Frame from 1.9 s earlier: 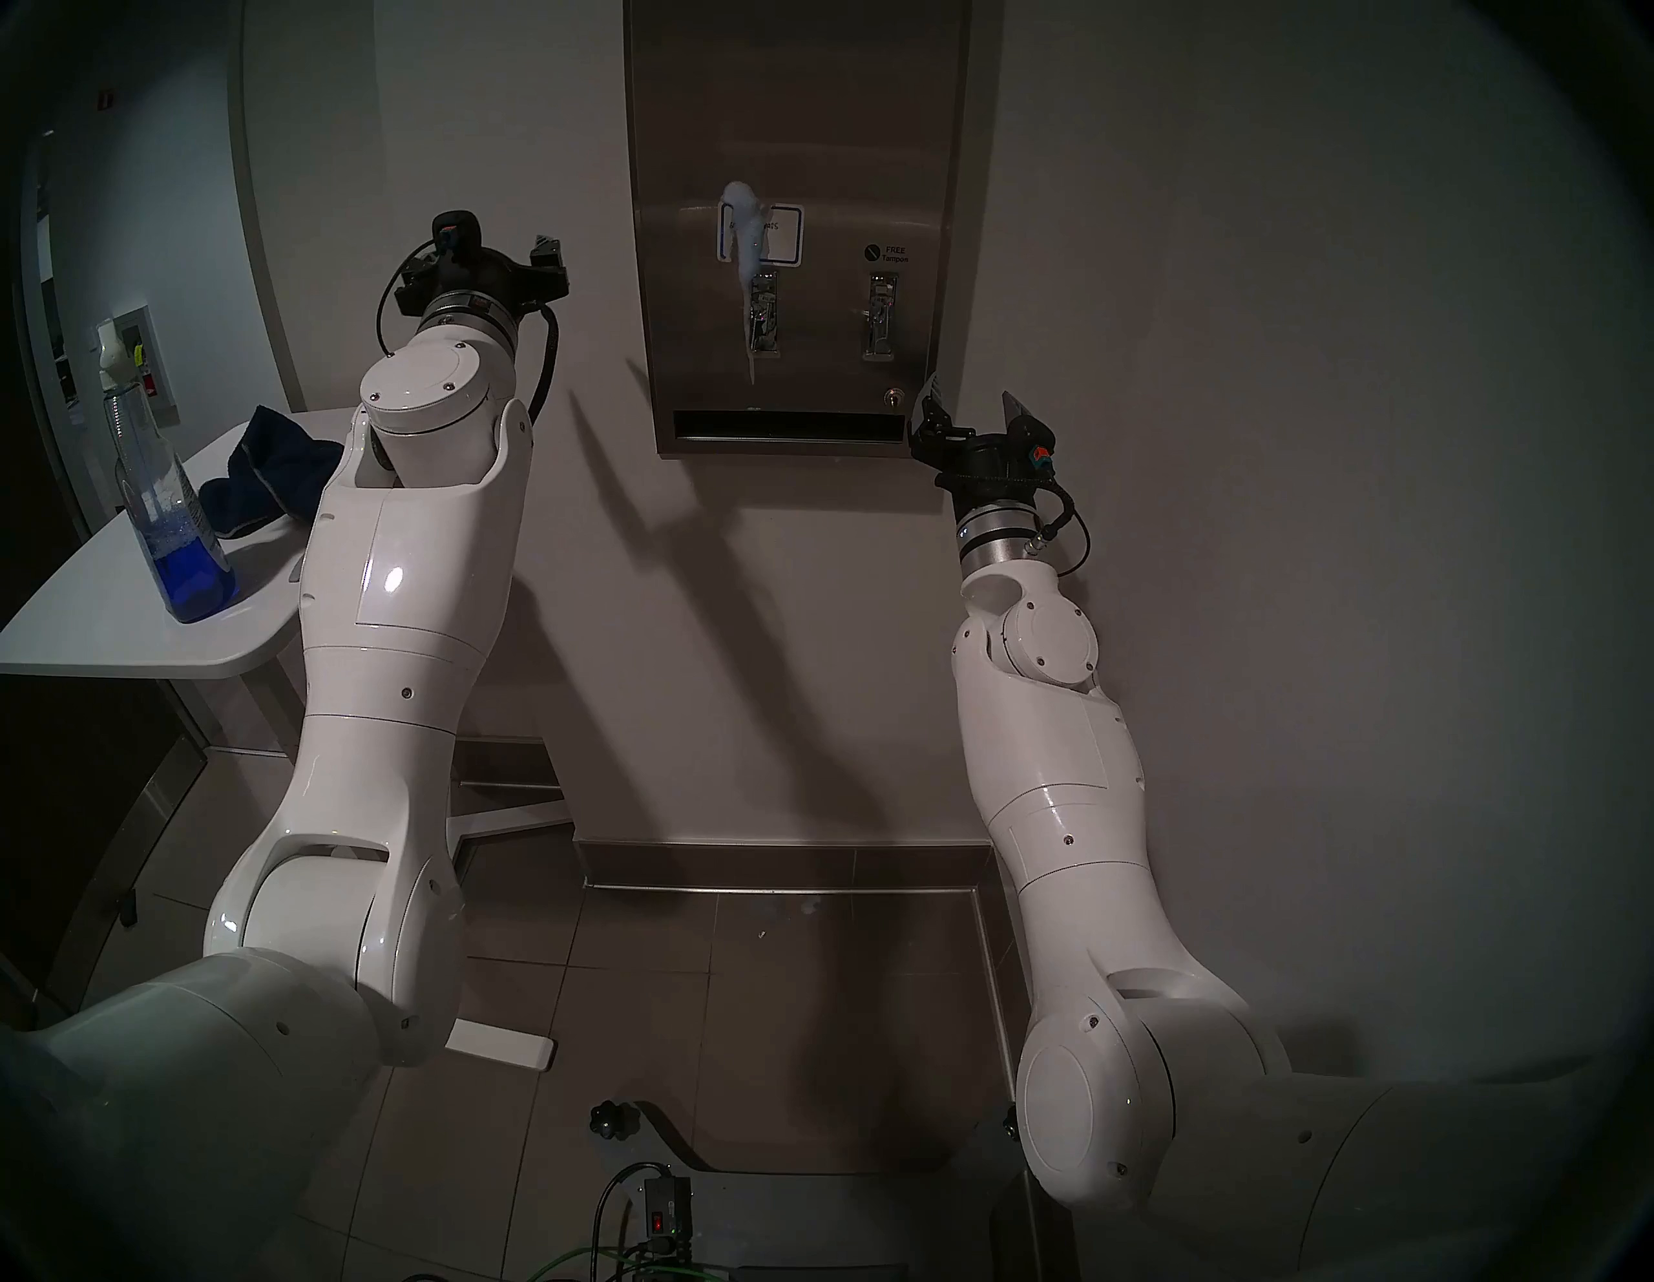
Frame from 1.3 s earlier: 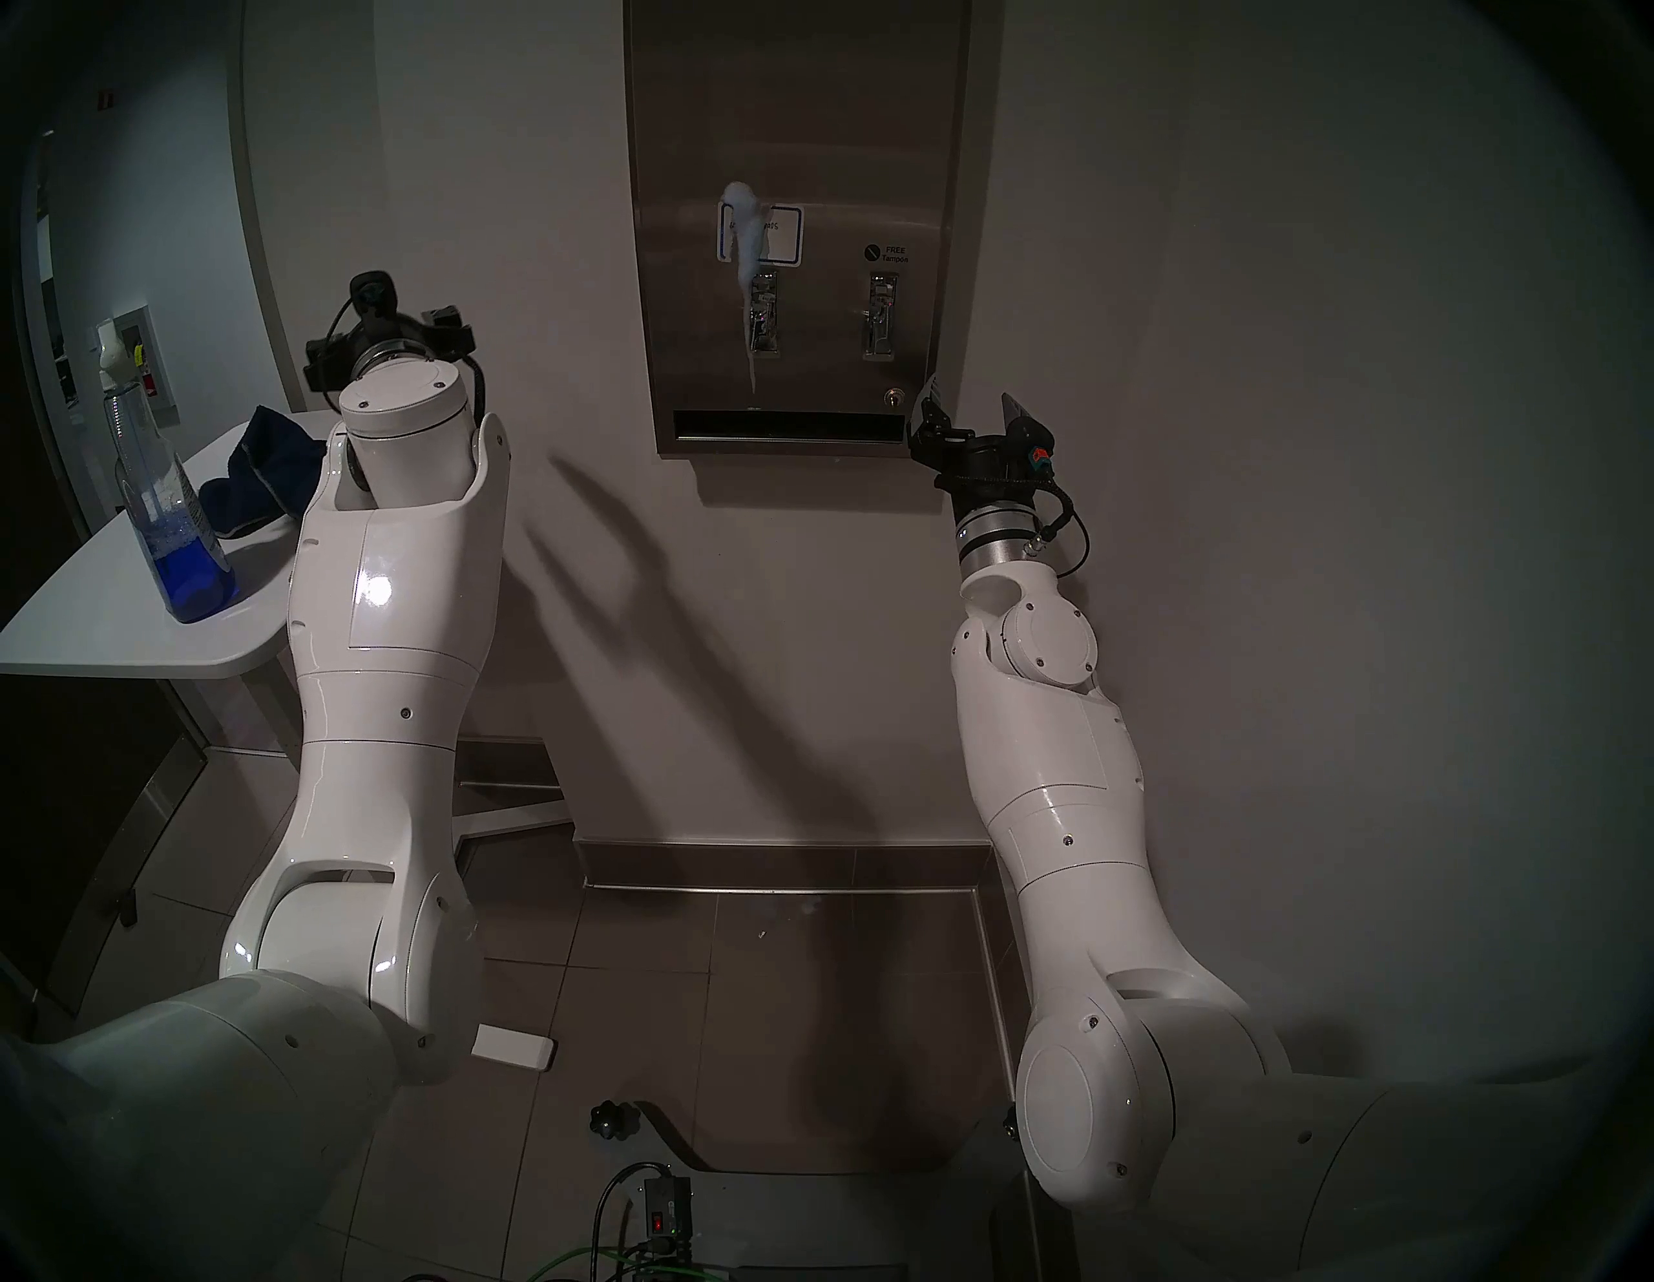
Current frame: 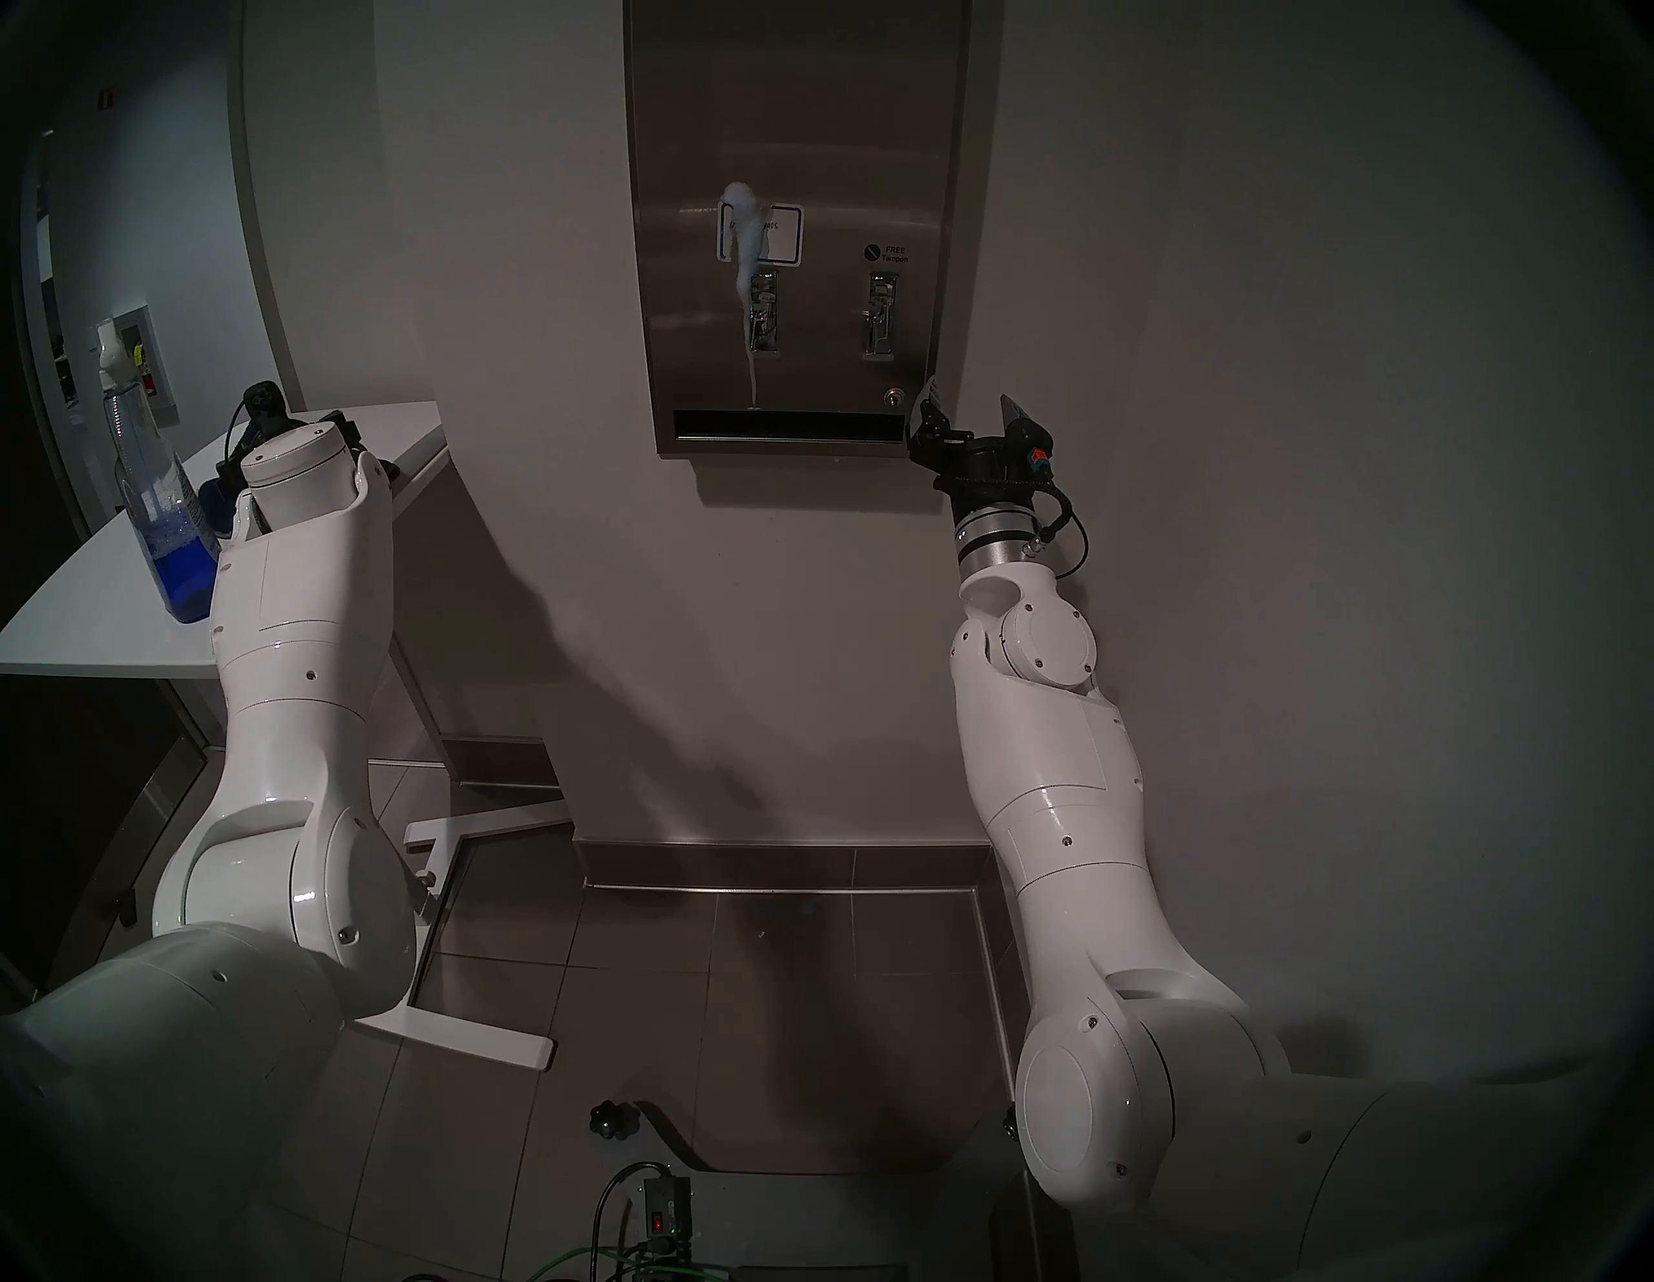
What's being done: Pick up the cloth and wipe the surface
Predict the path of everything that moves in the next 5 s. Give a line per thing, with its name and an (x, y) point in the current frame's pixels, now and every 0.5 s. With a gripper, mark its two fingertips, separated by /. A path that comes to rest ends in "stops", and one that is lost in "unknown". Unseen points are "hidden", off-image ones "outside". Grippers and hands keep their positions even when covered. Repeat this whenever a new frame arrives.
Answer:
dark blue cloth: (274, 476) (274, 476) (277, 455) (281, 434) (284, 414) (342, 322) (400, 247) (462, 241) (507, 251) (527, 284) (547, 318)
robot's left gripper: (240, 459)/(310, 429) (227, 462)/(296, 433) (226, 485)/(293, 454) (260, 461)/(263, 459) (292, 321)/(295, 320) (317, 195)/(320, 194) (356, 105)/(359, 104) (401, 93)/(404, 91) (433, 86)/(434, 85) (468, 132)/(468, 130) (490, 156)/(491, 155)
robot's right gripper: (1008, 422)/(941, 404) (1008, 423)/(941, 405) (1008, 423)/(941, 405) (1008, 423)/(941, 405) (1006, 425)/(939, 407) (1006, 426)/(939, 408) (1006, 426)/(939, 408) (1006, 426)/(939, 408) (1006, 426)/(939, 408) (998, 417)/(932, 400) (907, 367)/(839, 359)

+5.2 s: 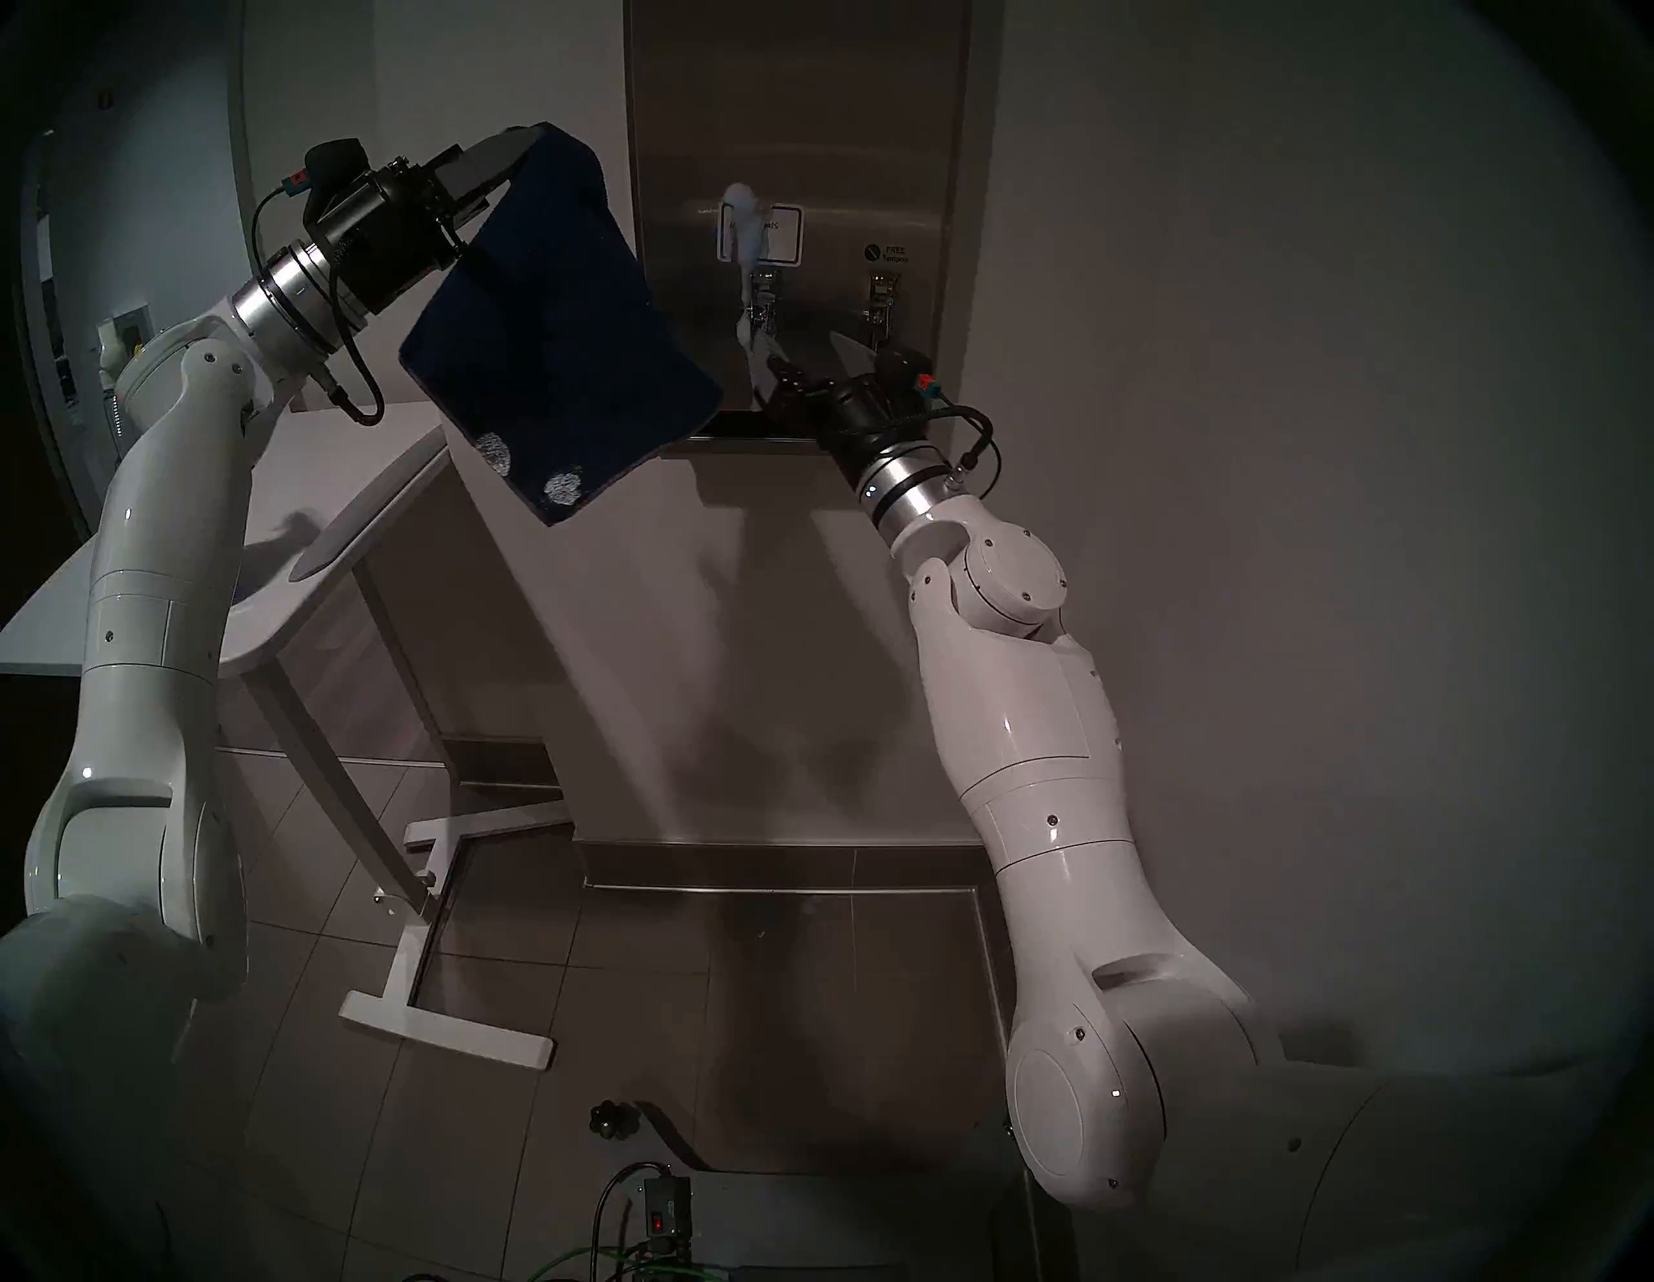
dark blue cloth: (556, 331) (545, 327) (535, 323) (526, 318) (521, 305) (523, 296) (529, 289) (535, 282) (537, 288) (537, 295) (548, 297)
robot's right gripper: (853, 360)/(784, 358) (770, 363)/(706, 380) (752, 365)/(696, 393) (720, 367)/(674, 387) (675, 359)/(631, 373) (636, 350)/(591, 361) (624, 341)/(575, 347) (618, 308)/(566, 311) (657, 322)/(608, 325) (633, 310)/(582, 310) (649, 304)/(598, 304)

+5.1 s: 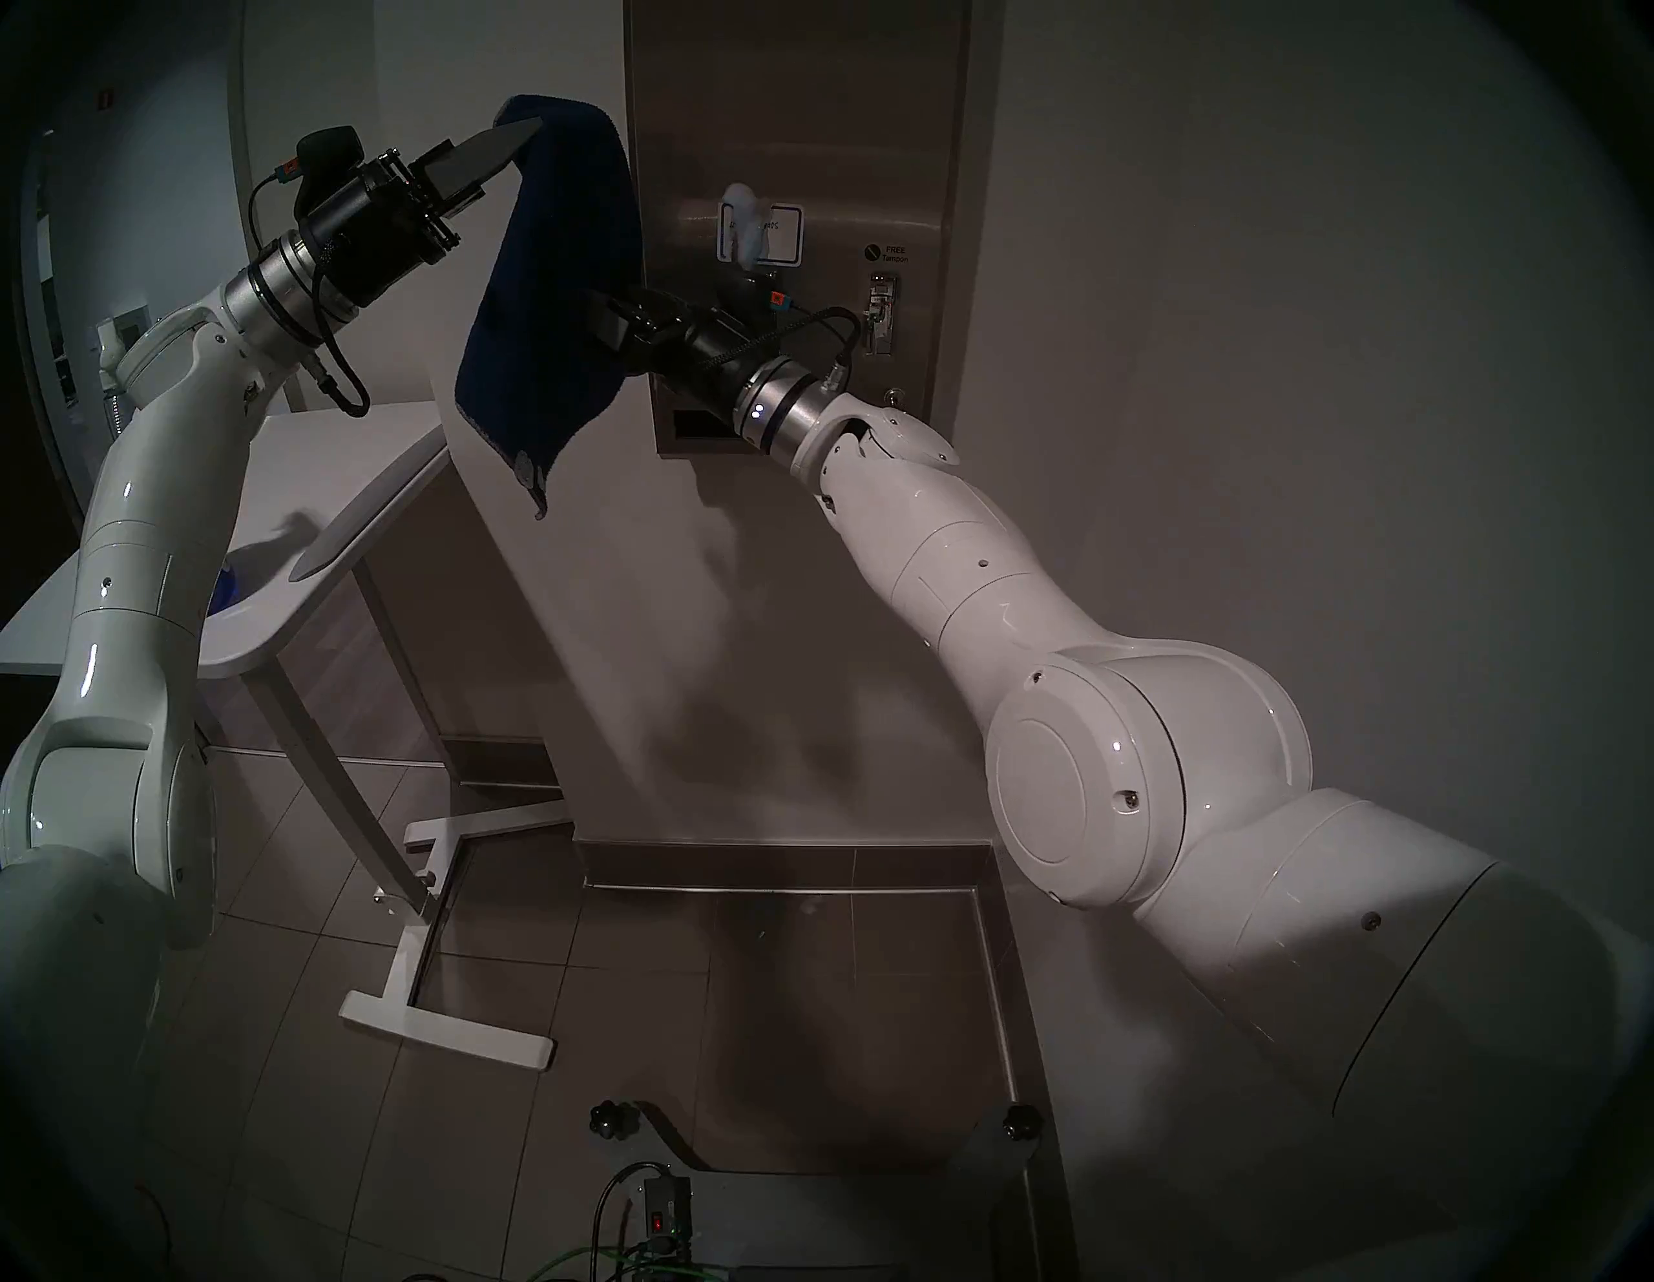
dark blue cloth: (550, 297) (572, 312) (569, 323) (554, 323) (543, 326) (544, 329) (596, 330) (722, 364) (733, 362) (717, 360) (715, 351)
robot's left gripper: (481, 144)/(481, 143) (481, 144)/(481, 143) (482, 144)/(481, 144) (482, 144)/(481, 144) (482, 144)/(481, 144) (482, 144)/(481, 144) (482, 145)/(482, 145) (487, 151)/(487, 150) (483, 162)/(483, 161) (393, 166)/(394, 165) (327, 172)/(328, 171)
robot's right gripper: (660, 305)/(609, 307) (705, 319)/(659, 324) (712, 349)/(670, 352) (675, 352)/(634, 350) (639, 334)/(604, 325) (645, 335)/(620, 320) (709, 290)/(709, 290) (782, 256)/(781, 255) (768, 255)/(766, 255) stops

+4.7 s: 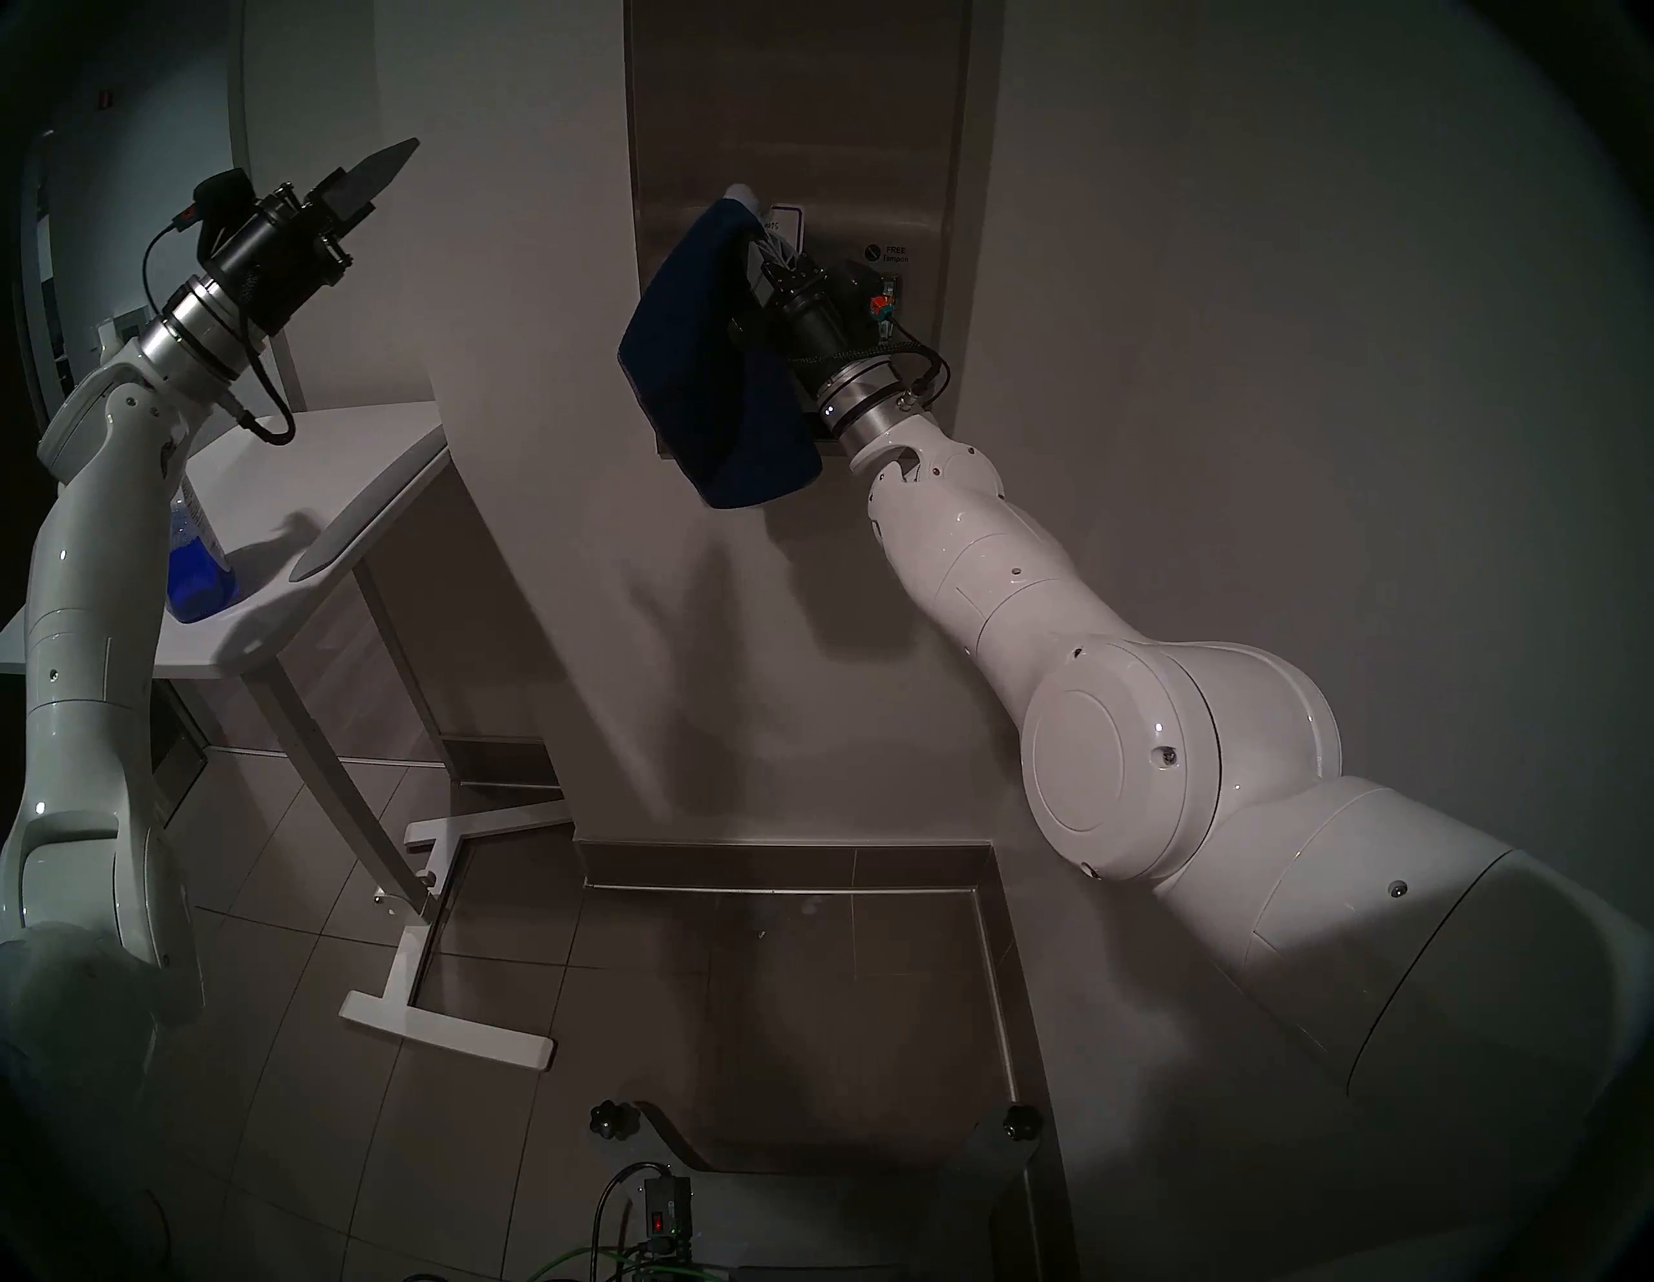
dark blue cloth: (716, 357) (714, 347) (723, 313) (744, 258) (753, 270) (750, 329) (747, 388) (739, 434) (739, 455) (728, 471) (717, 486)
robot's left gripper: (361, 167)/(361, 166) (341, 172)/(341, 171) (365, 177)/(376, 155) (349, 180)/(360, 155) (323, 183)/(335, 157) (291, 190)/(306, 161) (282, 203)/(298, 171) (287, 218)/(304, 182) (286, 231)/(303, 191) (271, 240)/(289, 197) (257, 247)/(277, 202)
robot's right gripper: (769, 252)/(767, 252) (761, 243)/(759, 243) (770, 202)/(767, 203) (806, 127)/(804, 128) (804, 116)/(801, 117) (810, 227)/(808, 228) (810, 300)/(809, 301) (808, 362)/(806, 363) (794, 376)/(792, 377) (774, 379)/(773, 380) (733, 405)/(731, 406)

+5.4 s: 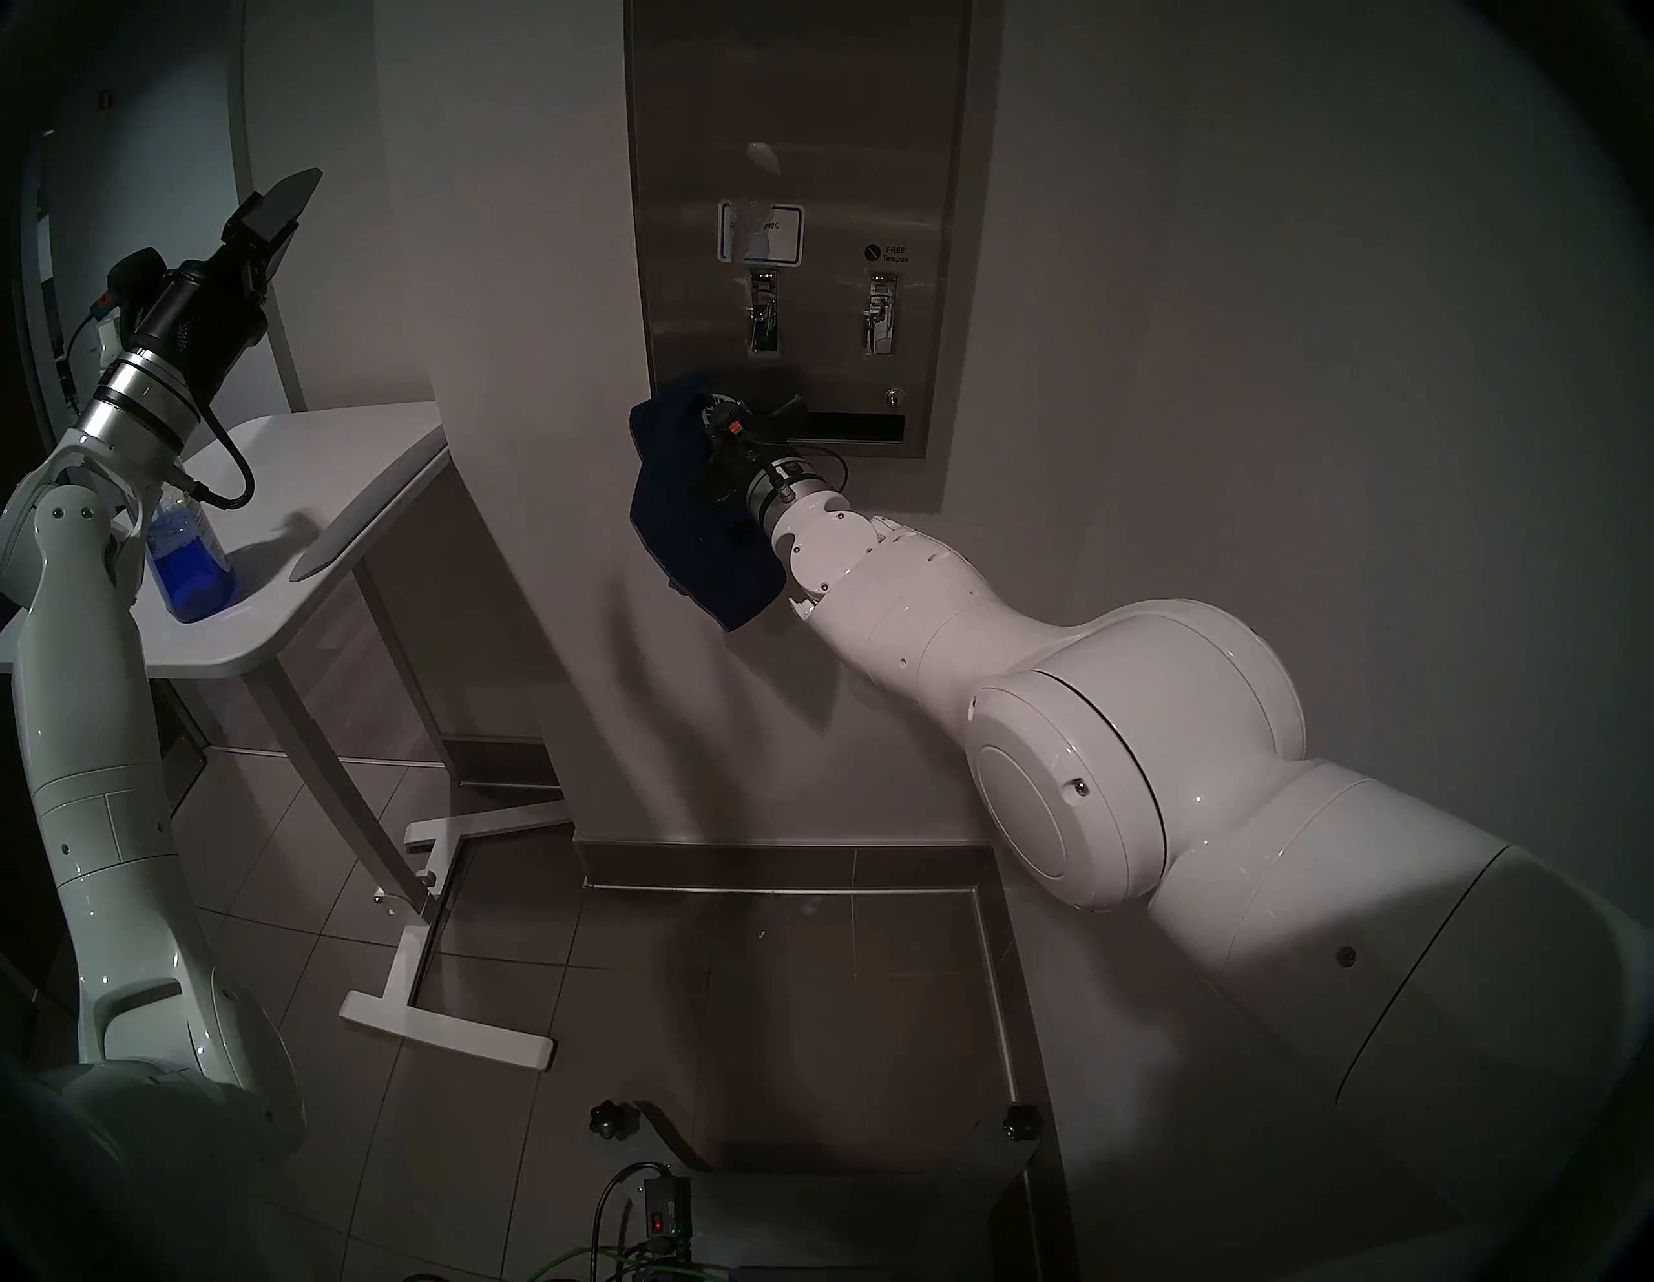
dark blue cloth: (708, 499) (702, 484) (698, 421) (717, 320) (771, 225) (800, 205) (814, 241) (818, 305) (820, 356) (833, 344) (861, 282)
robot's left gripper: (256, 250)/(277, 204) (299, 249)/(325, 205) (329, 240)/(367, 200) (326, 238)/(366, 197) (323, 233)/(363, 191) (317, 221)/(356, 178) (318, 213)/(356, 169) (317, 210)/(354, 166) (324, 210)/(361, 166) (334, 216)/(372, 172) (336, 222)/(374, 178)
robot's right gripper: (722, 413)/(721, 414) (713, 398)/(711, 400) (717, 322)/(716, 323) (754, 204)/(752, 205) (830, 98)/(828, 99) (867, 86)/(865, 87) (876, 128)/(873, 129) (872, 208)/(870, 209) (869, 284)/(867, 285) (870, 282)/(868, 283) (896, 205)/(894, 206)

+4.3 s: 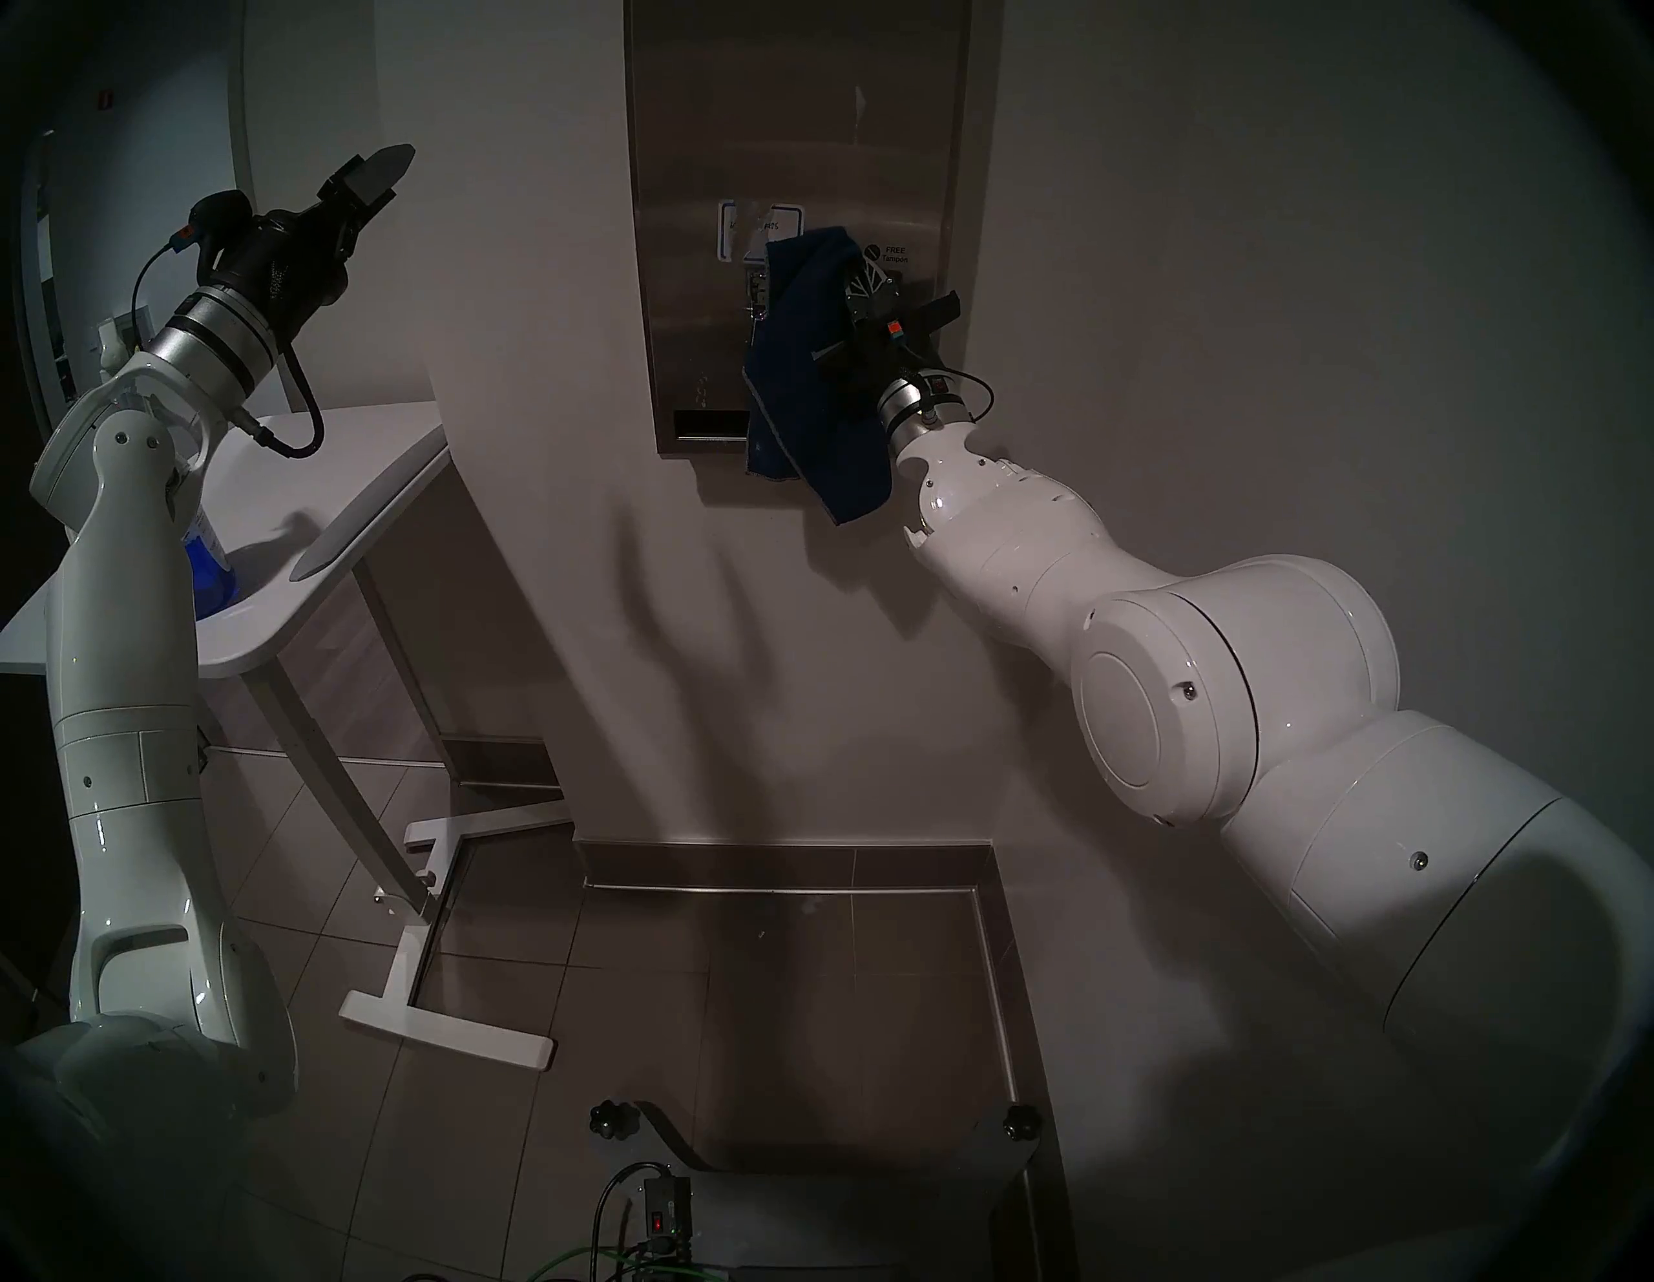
dark blue cloth: (822, 370) (850, 307) (877, 244) (898, 185) (855, 168) (792, 182) (766, 193) (790, 189) (853, 178) (864, 215) (823, 248)
robot's left gripper: (331, 213)/(368, 169) (336, 220)/(373, 176) (337, 222)/(375, 178) (336, 220)/(373, 176) (304, 215)/(340, 170) (271, 216)/(307, 170) (261, 215)/(296, 168) (285, 202)/(322, 157) (331, 195)/(371, 153) (358, 187)/(405, 150) (393, 179)/(442, 148)
robot's right gripper: (869, 283)/(867, 284) (877, 248)/(874, 249) (936, 141)/(934, 142) (973, 70)/(970, 70) (924, 45)/(921, 46) (849, 61)/(847, 62) (814, 79)/(812, 80) (850, 72)/(847, 73) (930, 63)/(928, 64) (963, 120)/(961, 120) (857, 157)/(855, 158)

